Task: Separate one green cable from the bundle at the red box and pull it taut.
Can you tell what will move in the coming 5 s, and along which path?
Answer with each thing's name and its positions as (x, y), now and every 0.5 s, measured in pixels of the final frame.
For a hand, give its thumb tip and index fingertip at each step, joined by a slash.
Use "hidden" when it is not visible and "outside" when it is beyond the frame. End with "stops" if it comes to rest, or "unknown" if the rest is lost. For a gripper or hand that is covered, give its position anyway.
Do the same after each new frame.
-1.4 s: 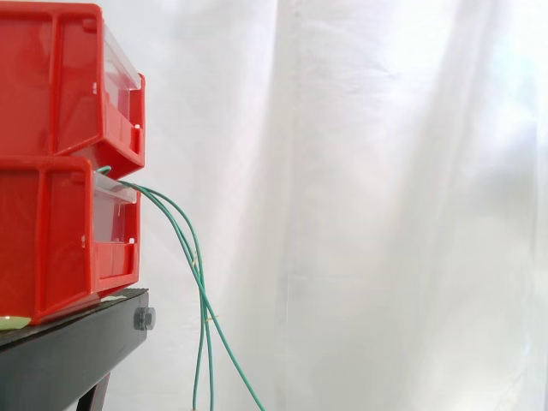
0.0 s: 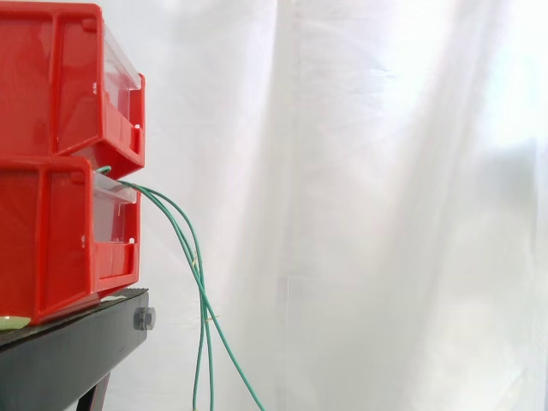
five-fingered robot hand: outside outside outside outside (543, 3)/(513, 130) (514, 23)/(474, 155) (480, 53)/(432, 183) (446, 83)/(391, 212) (375, 114)/(326, 239) (317, 127)/(266, 255) (293, 120)/(238, 257)

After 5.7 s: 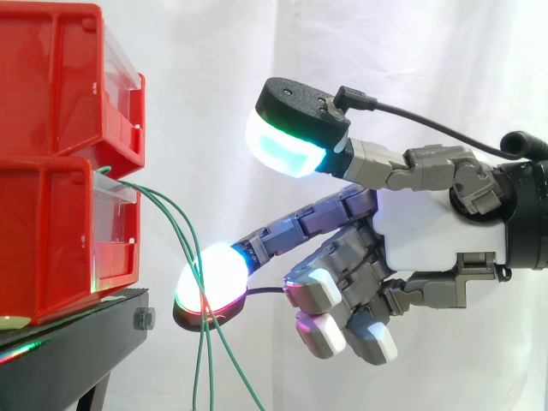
green cable: (199, 283) (199, 283) (199, 283) (199, 283) (218, 284) (249, 286) (254, 283) (259, 281) (252, 282) (219, 279) (183, 273)
green cable: (196, 270) (196, 270) (198, 269) (199, 268) (214, 266) (238, 262) (246, 260) (254, 258) (258, 257) (264, 255) (272, 253)
green cable: (200, 265) (200, 265) (201, 265) (202, 265) (215, 263) (236, 260) (245, 260) (253, 260) (259, 259) (265, 257) (272, 254)
five-fingered robot hand: (261, 145)/(200, 285) (251, 121)/(187, 261) (246, 130)/(179, 271) (241, 139)/(172, 281) (243, 165)/(183, 287) (251, 204)/(206, 289) (256, 203)/(217, 291) (260, 202)/(227, 293) (266, 214)/(238, 299) (269, 221)/(246, 299) (271, 221)/(254, 295)

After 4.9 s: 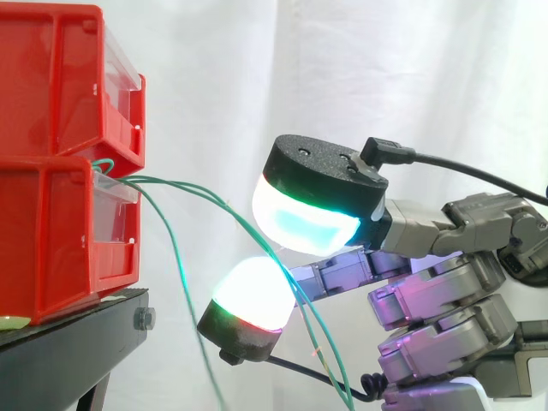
green cable: (182, 273) (184, 271) (189, 272) (191, 272) (184, 273) (186, 273) (192, 273) (196, 273) (200, 278) (209, 304) (218, 330)
green cable: (271, 253) (277, 253) (282, 254) (278, 258) (274, 276) (267, 282) (263, 280) (260, 268) (259, 259) (264, 263) (269, 267)
green cable: (271, 254) (278, 253) (280, 257) (278, 259) (273, 273) (267, 277) (264, 276) (261, 267) (258, 259) (259, 256) (260, 253)
five-fingered robot hand: (270, 221)/(251, 294) (277, 222)/(267, 301) (283, 218)/(275, 311) (291, 258)/(288, 320) (297, 288)/(304, 334) (304, 318)/(310, 354) (303, 328)/(302, 368) (273, 268)/(275, 345) (249, 216)/(254, 323) (250, 197)/(251, 307) (251, 179)/(248, 291)

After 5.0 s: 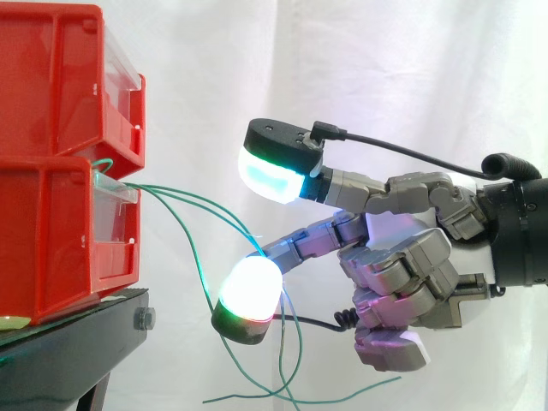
green cable: (218, 330) (189, 282) (188, 277) (177, 271) (176, 271) (175, 271) (176, 271) (180, 271) (180, 271) (180, 271) (188, 273)
green cable: (269, 267) (266, 255) (269, 249) (257, 255) (247, 257) (238, 259) (223, 261) (207, 265) (217, 263) stops
green cable: (260, 253) (259, 241) (262, 238) (255, 251) (248, 253) (240, 256) (234, 257) (232, 255) (234, 256) (236, 258) (247, 261)
five-fingered robot hand: (251, 179)/(248, 291) (227, 150)/(226, 262) (224, 139)/(220, 251) (228, 157)/(217, 275) (227, 169)/(213, 282) (226, 180)/(210, 288) (223, 210)/(211, 295) (216, 262)/(216, 302) (224, 261)/(217, 311) (250, 192)/(225, 322) (261, 224)/(248, 336)

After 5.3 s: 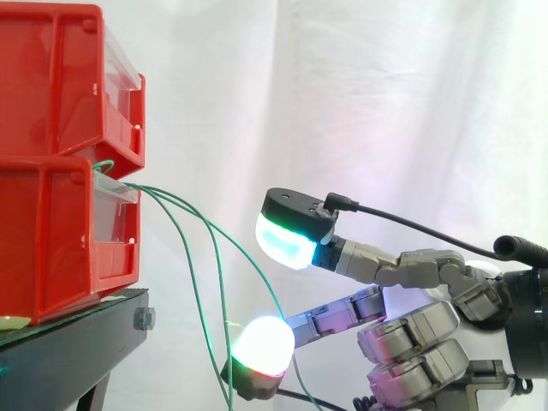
green cable: (219, 265) (219, 265) (217, 265) (216, 265) (224, 264) (195, 270) (191, 269) (188, 268) (205, 265) stops
green cable: (253, 263) (255, 266) (252, 273) (250, 280) (268, 274) (205, 265) (200, 265) (194, 265) (203, 265) (200, 267) (209, 265)
five-fingered robot hand: (267, 243)/(262, 344) (274, 252)/(271, 345) (270, 264)/(275, 352) (267, 277)/(278, 358) (240, 218)/(253, 302) (232, 230)/(249, 316) (215, 226)/(225, 319) (199, 221)/(201, 321) (159, 199)/(155, 296) (160, 224)/(164, 319) (182, 189)/(167, 317)

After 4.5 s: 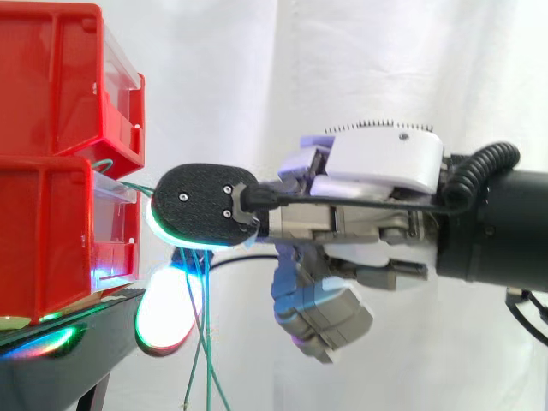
green cable: (188, 278) (191, 278) (194, 278) (224, 286) (235, 285) (236, 284) (242, 284) (232, 284) (207, 283) (197, 279) (192, 276)
green cable: (200, 267) (209, 265) (217, 266) (242, 265) (251, 264) (256, 264) (260, 261) (265, 259) (270, 260) (272, 260) (274, 262)
five-fingered robot hand: (160, 224)/(164, 319) (182, 189)/(167, 317) (203, 231)/(195, 371) (237, 205)/(232, 350) (244, 230)/(244, 349) (250, 264)/(255, 354) (256, 307)/(262, 352) (257, 303)/(274, 349) (253, 271)/(285, 345) (257, 307)/(290, 350) (262, 298)/(297, 362)

